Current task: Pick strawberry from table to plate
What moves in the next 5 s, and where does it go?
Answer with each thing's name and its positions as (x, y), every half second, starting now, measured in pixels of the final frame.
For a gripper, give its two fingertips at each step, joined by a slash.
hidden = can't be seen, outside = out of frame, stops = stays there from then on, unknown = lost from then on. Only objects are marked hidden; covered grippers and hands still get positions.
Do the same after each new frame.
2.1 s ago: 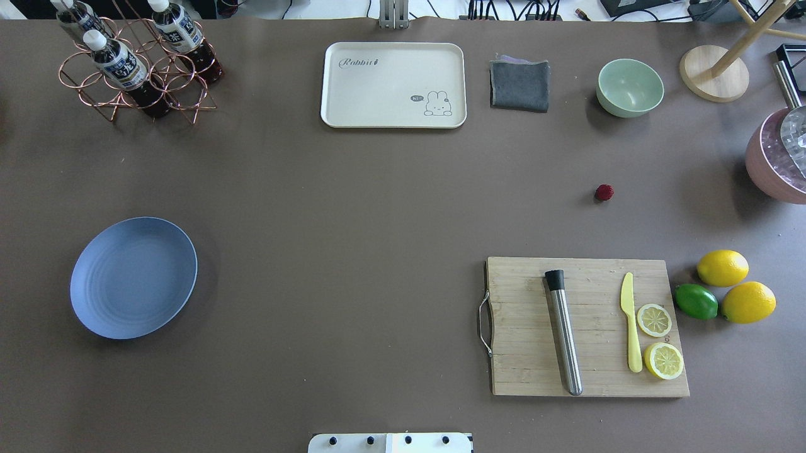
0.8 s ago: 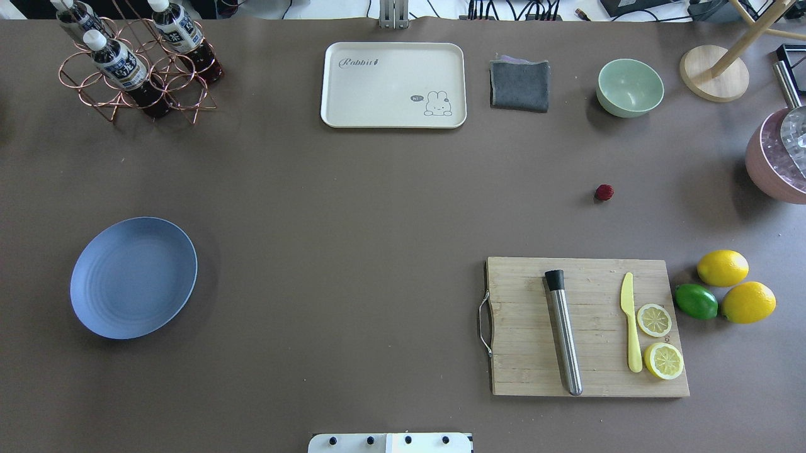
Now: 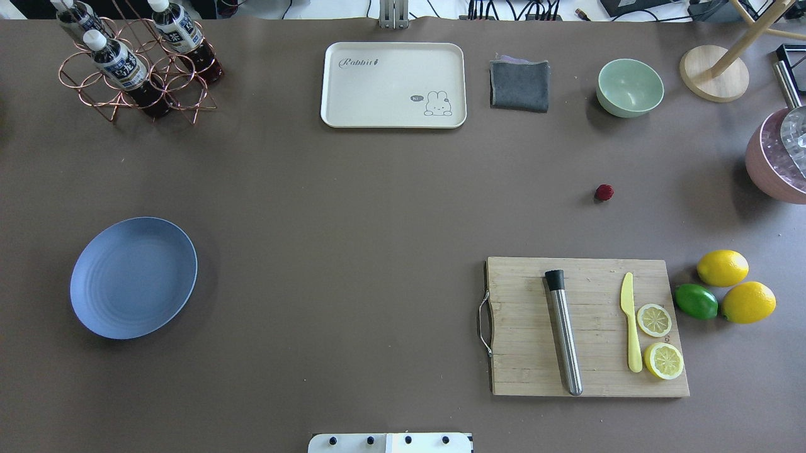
blue plate: (133, 278) (133, 278) (133, 278) (133, 278) (133, 278) (134, 279) (137, 281) (167, 264) (262, 226) (330, 216) (370, 226)
robot's left gripper: outside outside (19, 187)/(54, 199) (54, 223)/(87, 233) (61, 244)/(91, 254) (74, 256)/(98, 267) (92, 263)/(95, 264) (116, 252)/(117, 253) (206, 203)/(207, 203) (305, 211)/(307, 211) (332, 219)/(334, 219)

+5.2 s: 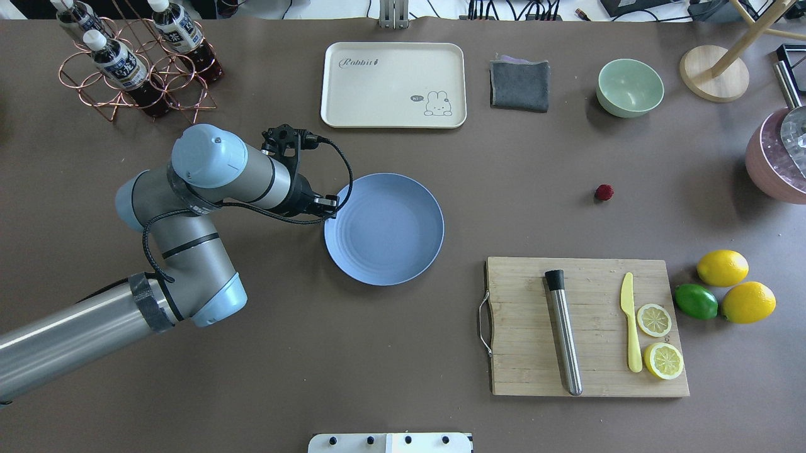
red strawberry: (604, 193) (604, 193) (604, 193) (604, 193) (604, 193) (604, 193) (604, 193) (599, 191) (570, 179) (494, 180) (427, 207)
robot's left gripper: (327, 215)/(333, 215) (230, 168)/(267, 174) (70, 133)/(106, 149) outside outside outside outside outside outside stops
robot's right gripper: outside (793, 179)/outside (690, 167)/(736, 173) (607, 169)/(652, 177) (582, 178)/(626, 184) (581, 184)/(623, 189) (583, 186)/(618, 190) (588, 192)/(603, 194) (561, 178)/(576, 181) (482, 178)/(498, 183) (415, 205)/(431, 209)

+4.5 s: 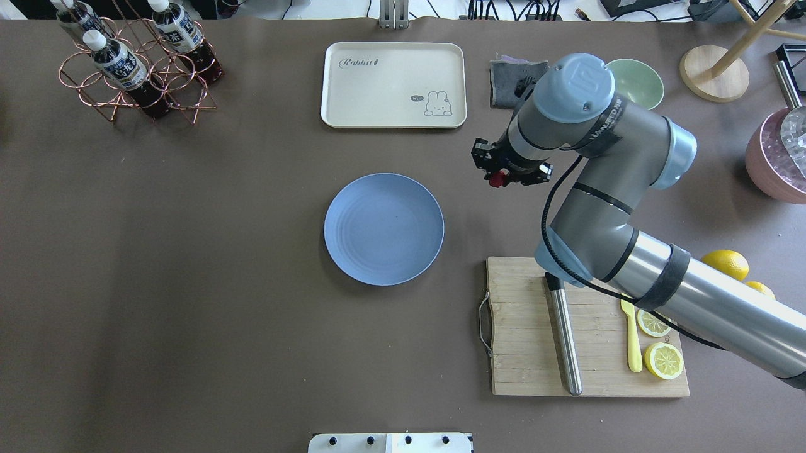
red strawberry: (497, 179) (430, 206) (409, 214) (394, 221) stops
robot's right gripper: (486, 177)/(502, 182) (417, 205)/(434, 208) (385, 210)/(401, 213) (382, 220)/(398, 223) (382, 222)/(399, 225) (376, 207)/(419, 216) (446, 162)/(494, 167) (589, 129)/(640, 119) (729, 137)/(775, 118) outside outside

